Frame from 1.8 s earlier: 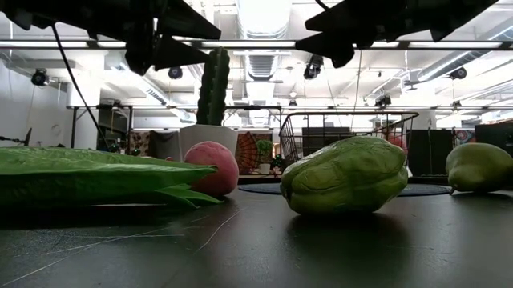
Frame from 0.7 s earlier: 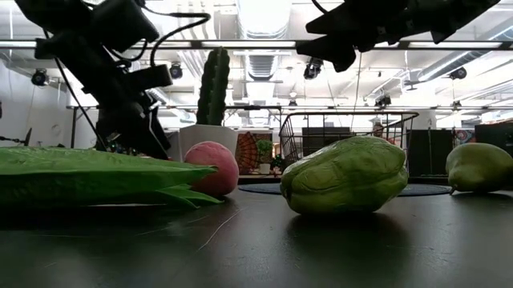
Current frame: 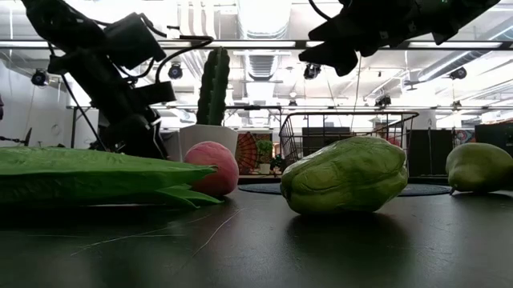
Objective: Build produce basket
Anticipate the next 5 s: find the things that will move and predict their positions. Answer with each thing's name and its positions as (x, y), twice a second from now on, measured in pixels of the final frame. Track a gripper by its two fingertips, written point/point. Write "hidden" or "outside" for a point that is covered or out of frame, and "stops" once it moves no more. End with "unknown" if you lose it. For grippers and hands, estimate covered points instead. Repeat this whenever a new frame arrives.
red grape bunch: hidden hidden (198, 117) (237, 27) (286, 17) (307, 67) (323, 115) (311, 133) (310, 136) hidden hidden
left gripper: (175, 178)/(162, 178) (176, 178)/(168, 178) (193, 96)/(187, 100) (229, 16)/(222, 17) outside (314, 58)/(306, 63) (328, 96)/(318, 100) (315, 117)/(305, 120) (316, 118)/(296, 123) (310, 111)/(285, 118) (304, 60)/(289, 64)
right gripper: (308, 34)/(299, 57) (318, 14)/(303, 39) (333, 0)/(321, 4) (363, 0)/(351, 1) (388, 0)/(373, 5) (402, 0)/(387, 1) (407, 0)/(393, 0) (407, 0)/(393, 0) (407, 0)/(393, 0) (407, 0)/(393, 0) (413, 0)/(396, 3)

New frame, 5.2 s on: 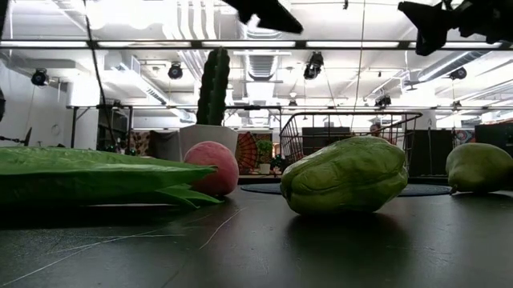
green pear: (480, 167) (480, 167) (480, 167) (480, 167) (480, 167) (483, 167) (486, 167) (486, 167) (403, 162) (183, 164) (183, 170)
wrinkled green chayote: (345, 176) (345, 176) (345, 176) (345, 176) (345, 176) (345, 176) (345, 176) (345, 176) (332, 174) (281, 167) (284, 172)
left gripper: (303, 30)/(295, 32) (271, 8)/(262, 9) outside outside outside outside outside outside outside outside (189, 24)/(184, 33)
right gripper: (417, 0)/(398, 6) outside outside outside (451, 142)/(492, 154) (453, 162)/(493, 172) (455, 181)/(494, 190) (461, 177)/(479, 178) (405, 102)/(410, 102) (337, 15)/(334, 23) (318, 72)/(323, 77)

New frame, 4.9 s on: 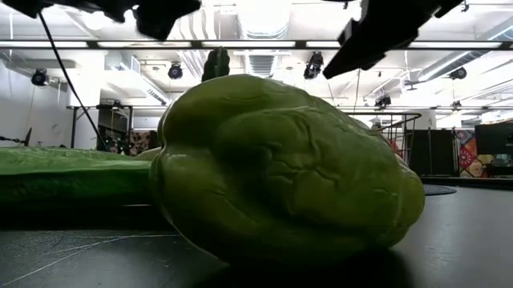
green pear: (183, 170) (183, 170) (183, 170) (186, 170) hidden hidden hidden hidden (279, 105) (292, 98) (305, 91)
left gripper: (201, 4)/(192, 10) (153, 95)/(160, 110) (162, 145)/(170, 141) (174, 147)/(182, 157) (184, 160)/(188, 164) (192, 162)/(196, 164) (211, 142)/(211, 146) (220, 130)/(219, 134) (226, 113)/(222, 117) (229, 84)/(223, 89) (232, 54)/(224, 61)
right gripper: (323, 74)/(328, 78) (306, 69)/(310, 74) (313, 78)/(318, 82) (314, 79)/(319, 83) (314, 79)/(319, 83) (310, 80)/(316, 84) (290, 64)/(292, 87) (272, 72)/(284, 90) (270, 80)/(287, 90) (286, 75)/(300, 83) (303, 70)/(313, 75)

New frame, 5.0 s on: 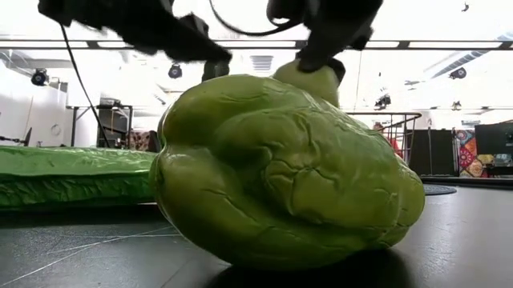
green pear: (305, 91) (305, 42) (303, 3) (297, 1) (294, 6) (296, 10) (303, 34) (322, 67) (343, 93) hidden hidden
left gripper: (232, 54)/(224, 61) outside outside (254, 0)/(246, 0) (275, 0)/(268, 0) (283, 0)/(277, 1) (300, 6)/(293, 11) (332, 37)/(324, 44) (353, 73)/(344, 79) (352, 97)/(339, 104) (341, 77)/(328, 84)
right gripper: (303, 70)/(313, 75) (298, 31)/(307, 33) (292, 0)/(302, 0) (287, 0)/(296, 0) (287, 0)/(295, 0) (297, 0)/(302, 1) (339, 1)/(334, 10) (382, 3)/(372, 26) (394, 0)/(380, 13) (398, 0)/(381, 16) (400, 0)/(381, 21)

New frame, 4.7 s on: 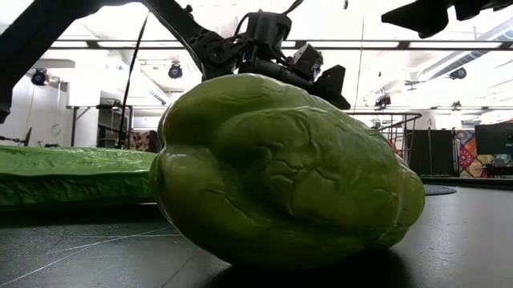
left gripper: (351, 106)/(337, 114) (334, 58)/(322, 64) (316, 10)/(308, 13) (249, 2)/(242, 6) (186, 2)/(179, 6) (163, 23)/(155, 25) (159, 79)/(155, 80) (147, 130)/(142, 130) (140, 140)/(132, 142) (135, 141)/(124, 144) (142, 138)/(133, 139)
right gripper: (399, 0)/(382, 18) (401, 0)/(380, 23) (404, 0)/(379, 29) (368, 0)/(349, 20) (309, 13)/(303, 25) (273, 38)/(279, 48) (302, 50)/(306, 61) (310, 57)/(314, 66) (312, 61)/(316, 69) (313, 65)/(317, 70) (314, 66)/(317, 70)

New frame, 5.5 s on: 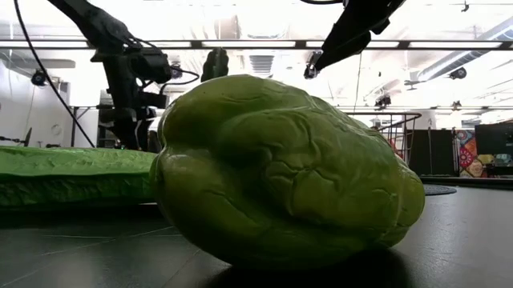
red bell pepper: hidden hidden hidden (143, 135) (164, 72) hidden hidden hidden hidden hidden hidden
left gripper: (149, 162)/(136, 163) (151, 172)/(134, 174) (146, 174)/(136, 175) (142, 124)/(136, 127) (156, 58)/(150, 63) outside outside (258, 0)/(250, 0) (261, 0)/(252, 0) (261, 0)/(255, 0) (243, 0)/(248, 2)
right gripper: (314, 66)/(317, 70) (315, 66)/(318, 70) (315, 66)/(318, 70) (312, 65)/(315, 70) (298, 52)/(300, 61) (288, 0)/(280, 26) (270, 0)/(268, 13) (252, 0)/(255, 0) stops

